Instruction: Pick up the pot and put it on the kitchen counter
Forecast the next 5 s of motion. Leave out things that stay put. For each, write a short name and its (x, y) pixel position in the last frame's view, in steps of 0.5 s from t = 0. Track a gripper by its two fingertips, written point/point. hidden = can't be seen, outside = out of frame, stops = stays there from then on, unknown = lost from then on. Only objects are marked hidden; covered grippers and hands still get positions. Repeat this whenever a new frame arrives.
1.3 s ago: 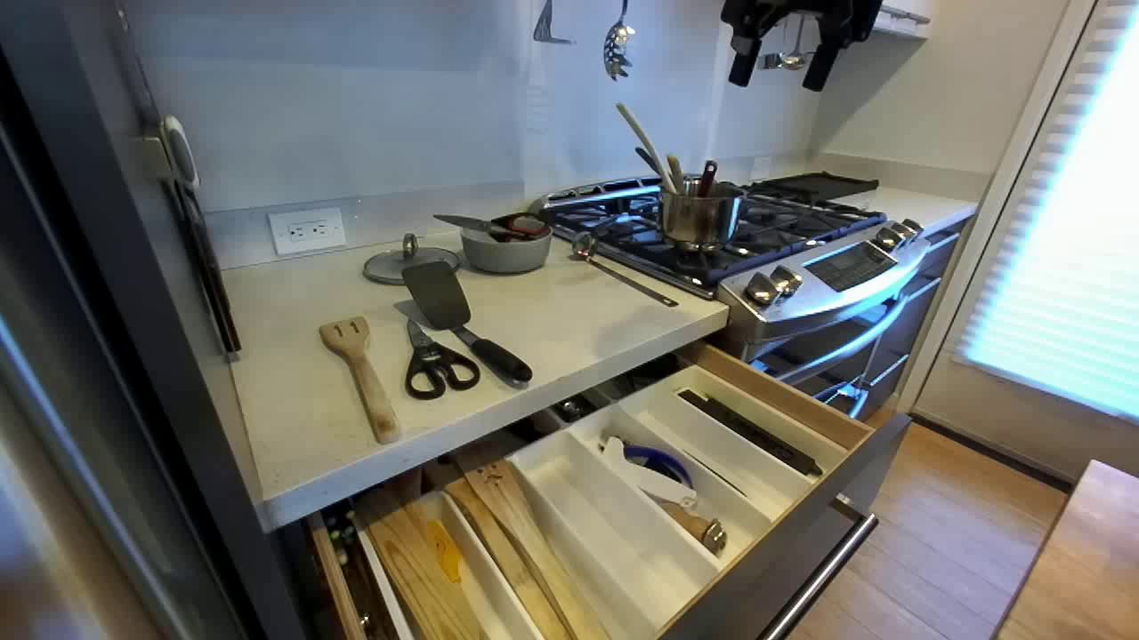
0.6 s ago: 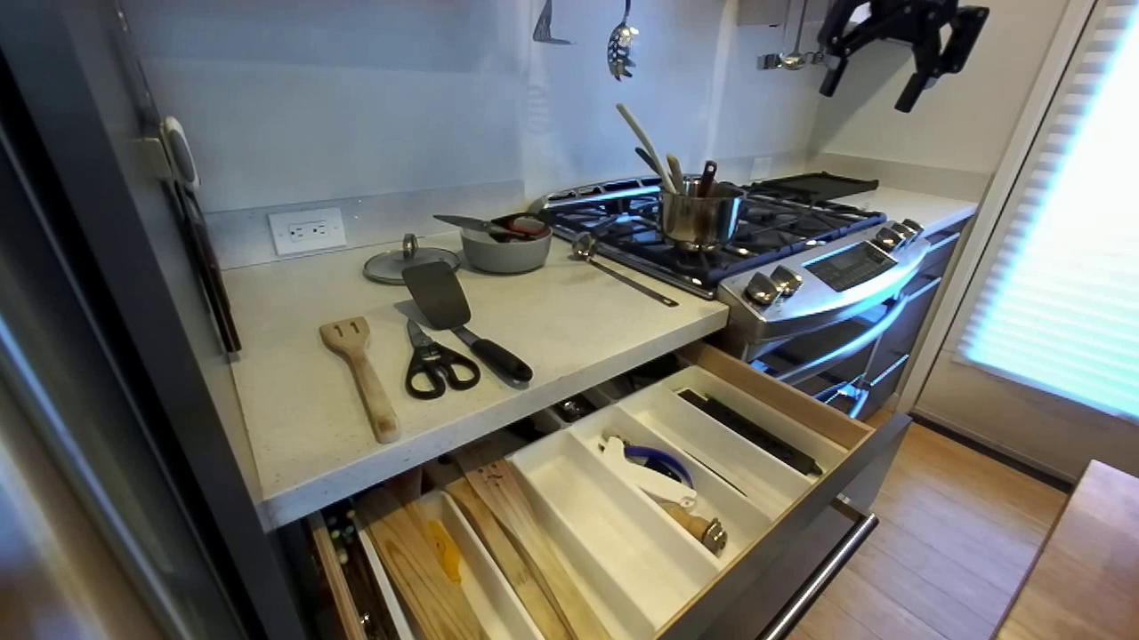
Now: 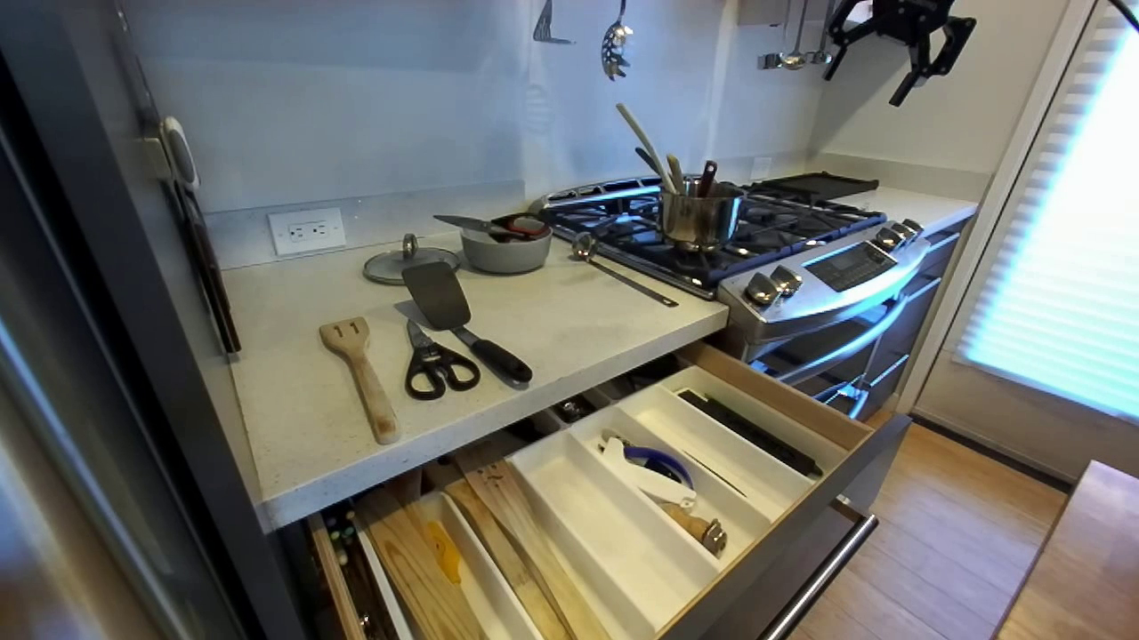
steel pot with utensils: (699, 213) (699, 213) (699, 213) (699, 213) (699, 213) (699, 213) (698, 213) (693, 214) (683, 214) (675, 204) (643, 184)
gripper: (893, 104)/(830, 82) (893, 104)/(830, 82) (871, 113)/(813, 93) (833, 141)/(783, 126) (787, 167)/(741, 154) (779, 173)/(735, 160) (752, 209)/(713, 197) (740, 223)/(726, 219) (729, 224)/(725, 223) (725, 210)/(722, 209) (694, 188)/(691, 187)

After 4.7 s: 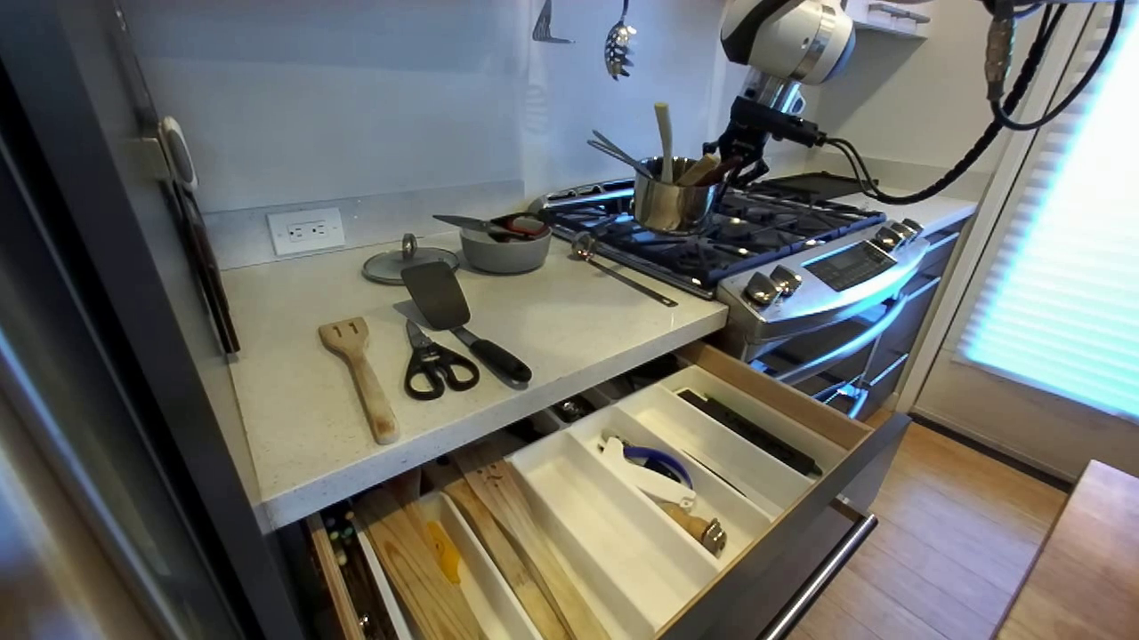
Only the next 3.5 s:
steel pot with utensils: (673, 196) (628, 181) (564, 197) (542, 218) (536, 247) (531, 269) (526, 276) (521, 282)
gripper: (720, 203)/(716, 202) (675, 184)/(672, 183) (609, 196)/(607, 196) (591, 212)/(589, 211) (589, 248)/(586, 248) (571, 257)/(568, 257) (568, 267)/(565, 267) (575, 240)/(551, 240)

